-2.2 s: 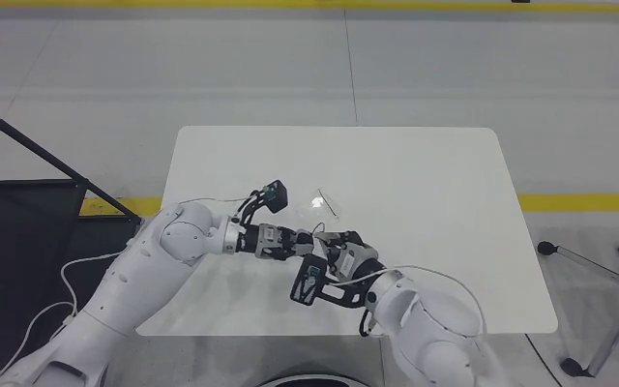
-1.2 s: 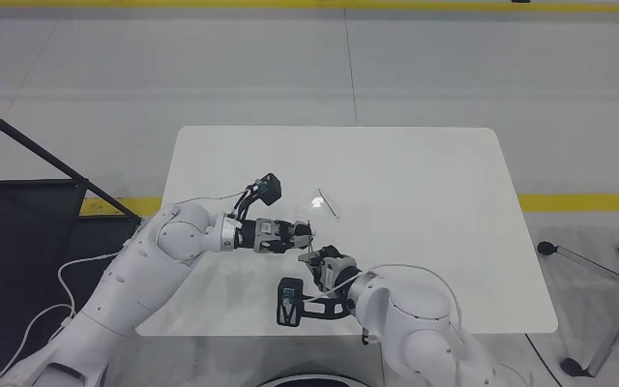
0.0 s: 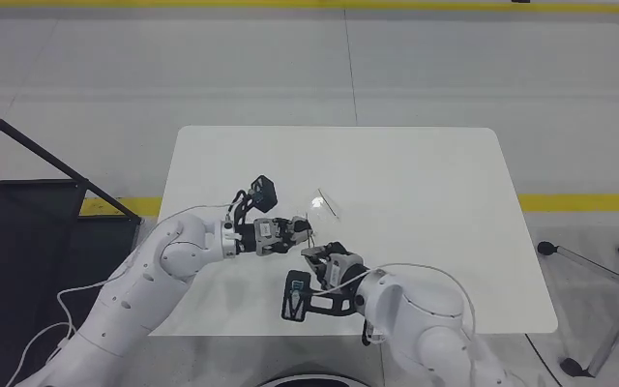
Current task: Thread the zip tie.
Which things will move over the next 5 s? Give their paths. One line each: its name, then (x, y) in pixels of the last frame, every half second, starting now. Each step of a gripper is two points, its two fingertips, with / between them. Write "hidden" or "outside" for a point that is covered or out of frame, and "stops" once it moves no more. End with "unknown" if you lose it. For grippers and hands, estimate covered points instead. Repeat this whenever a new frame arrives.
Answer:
black zip tie: (309, 232) (307, 227) (305, 223) (305, 225) (306, 228) (305, 228) (304, 231) (303, 239) (306, 249) (304, 257) (301, 260)
robot's left gripper: (313, 230)/(313, 230) (307, 218)/(307, 219) (308, 220)/(309, 220) (309, 223)/(310, 223) (310, 224)/(311, 225) (311, 225)/(311, 226) (308, 217)/(313, 236) (287, 205)/(292, 245) (282, 211)/(266, 232) (281, 211)/(266, 232) (297, 219)/(288, 240)
robot's right gripper: (305, 259)/(307, 246) (317, 280)/(351, 217) (316, 282)/(350, 220) (305, 265)/(328, 223) (303, 253)/(319, 226) (310, 239)/(310, 238) (311, 237)/(311, 236) (315, 237)/(315, 237) (313, 253)/(313, 252) (311, 254)/(312, 253) (308, 260)/(309, 260)

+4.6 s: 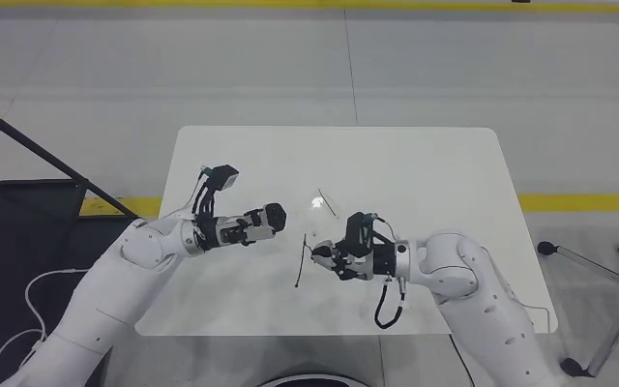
black zip tie: (303, 258) (301, 260) (300, 259) (299, 250) (304, 243) (316, 250) (315, 262) (307, 263) (307, 262) (307, 261) (300, 250)
robot's left gripper: (284, 213)/(271, 233) (300, 220)/(292, 239) (306, 228)/(302, 237) (305, 233)/(305, 233) (292, 220)/(292, 220) (283, 215)/(283, 215) (292, 218)/(286, 229) (306, 229)/(292, 248) (310, 234)/(305, 242) (309, 239)/(309, 239) (299, 229)/(299, 229)
robot's right gripper: (310, 257)/(310, 256) (308, 261)/(308, 260) (308, 260)/(308, 260) (308, 260)/(308, 260) (315, 260)/(315, 259) (317, 258)/(317, 257) (313, 273)/(313, 272) (311, 270)/(311, 269) stops

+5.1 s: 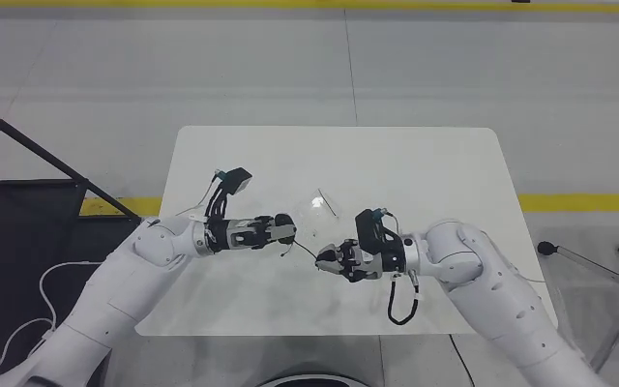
black zip tie: (299, 247) (304, 241) (307, 236) (309, 236) (312, 236) (315, 235) (324, 223) (326, 216) (325, 218) (317, 226) (326, 224)
robot's left gripper: (297, 227)/(297, 228) (291, 219)/(291, 219) (287, 217)/(287, 217) (286, 217)/(286, 217) (286, 217)/(286, 217) (285, 216)/(285, 217) (276, 201)/(270, 218) (262, 197)/(248, 218) (252, 188)/(242, 204) (243, 183)/(233, 194) (245, 184)/(236, 194)
robot's right gripper: (314, 264)/(314, 263) (320, 260)/(320, 259) (328, 255)/(328, 254) (334, 253)/(334, 252) (338, 254)/(337, 254) (340, 256)/(340, 255) (332, 252)/(332, 251) (337, 241)/(337, 240) (343, 238)/(343, 238) (343, 239)/(343, 238) (352, 237)/(352, 236)

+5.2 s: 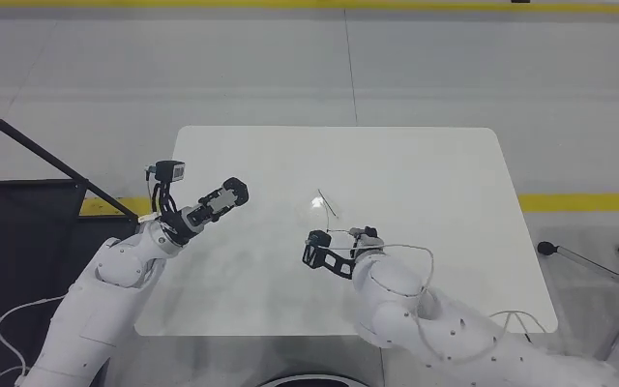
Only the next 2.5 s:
black zip tie: (331, 223) (319, 210) (316, 205) (318, 202) (319, 199) (320, 196)
robot's right gripper: (358, 234)/(358, 233) (347, 222)/(347, 221) (341, 217)/(341, 216) (337, 218)/(338, 214) (335, 226)/(345, 201) (353, 231)/(387, 195)

